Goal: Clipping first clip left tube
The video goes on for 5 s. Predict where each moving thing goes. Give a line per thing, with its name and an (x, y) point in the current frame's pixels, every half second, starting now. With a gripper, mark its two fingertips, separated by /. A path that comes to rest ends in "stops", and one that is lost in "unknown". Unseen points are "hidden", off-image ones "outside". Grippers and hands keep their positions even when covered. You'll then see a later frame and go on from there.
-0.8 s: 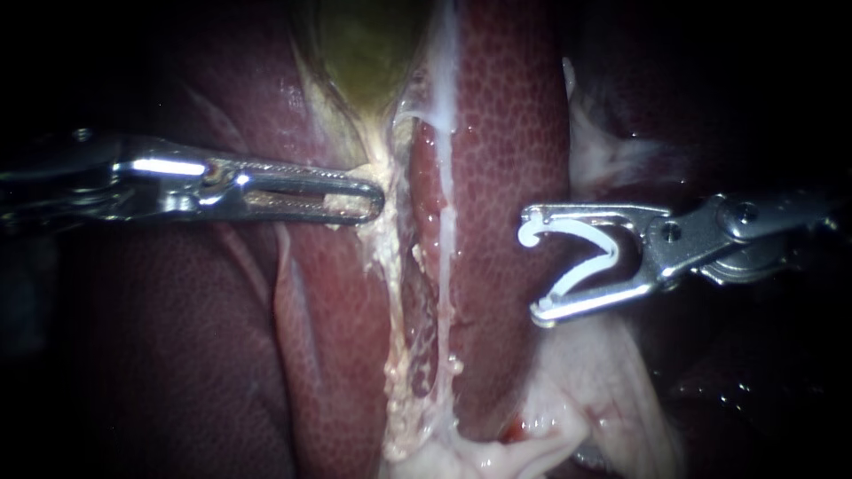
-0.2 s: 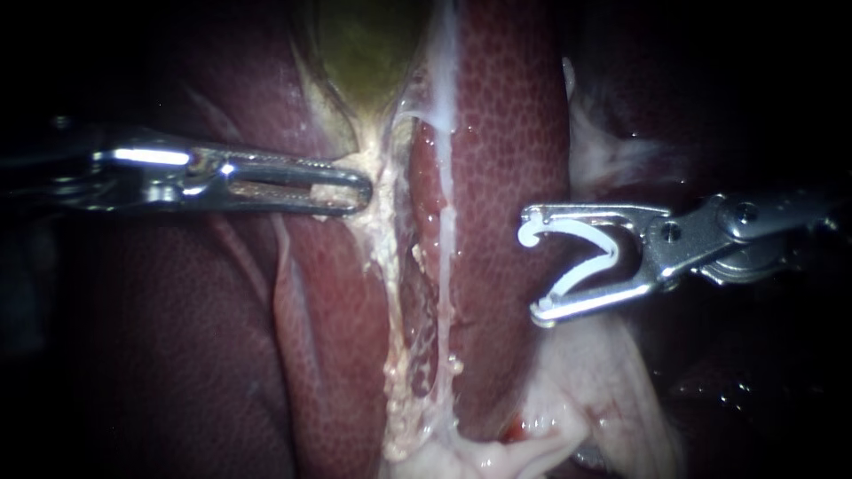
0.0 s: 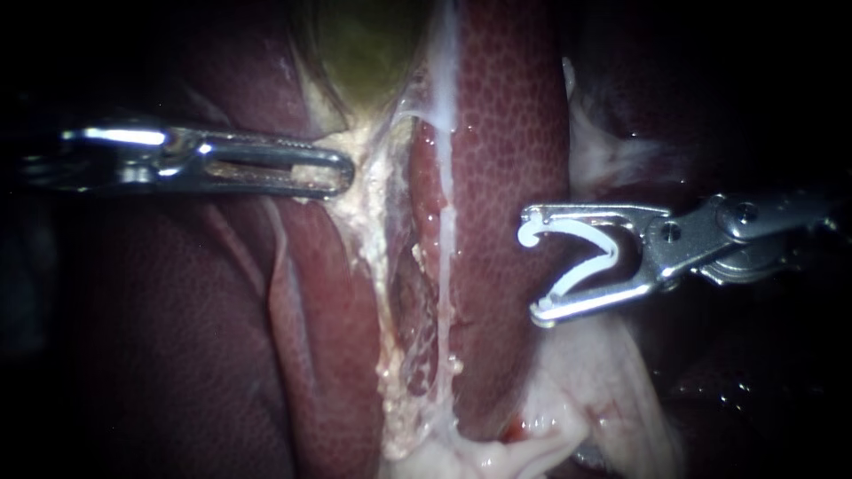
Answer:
white surgical clip: (574, 255) (574, 255) (557, 261) (535, 268) (485, 283) (436, 298) (405, 317) (383, 338) (364, 355) (351, 359) (348, 355)
cream-colored cystic duct: (377, 277) (351, 270) (351, 270) (351, 270) (351, 270) (351, 270) (348, 270) (343, 271) stops
left gripper: (354, 166)/(351, 180) (313, 144)/(310, 157) stops
right gripper: (523, 214)/(534, 315) (523, 214)/(534, 315) (508, 219)/(518, 321) (486, 227)/(495, 327) (440, 245)/(446, 339) (394, 263)/(397, 350) (366, 283)/(367, 367) (343, 305)/(346, 386) (325, 323)/(331, 402) (311, 327)/(323, 406) (304, 325)/(320, 403)

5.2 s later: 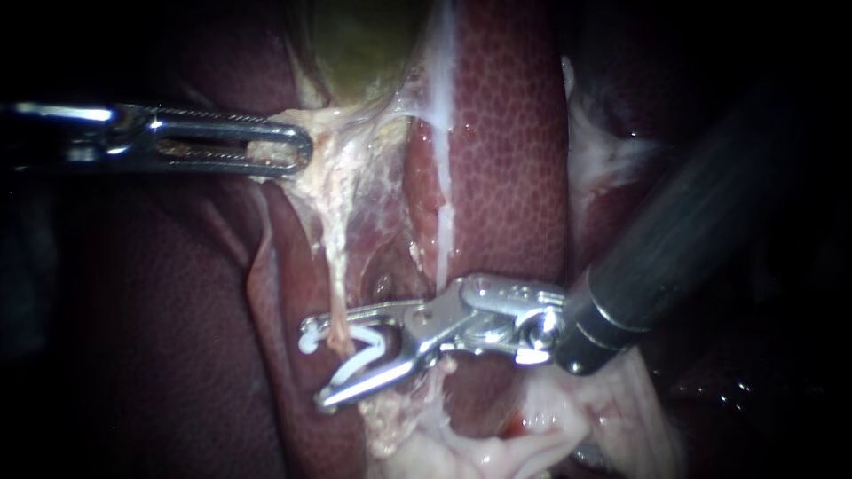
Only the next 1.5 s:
white surgical clip: (346, 354) (345, 367) stops
right gripper: (302, 325)/(318, 402) (305, 338)/(321, 416) (306, 362)/(317, 401) (307, 377)/(314, 392)

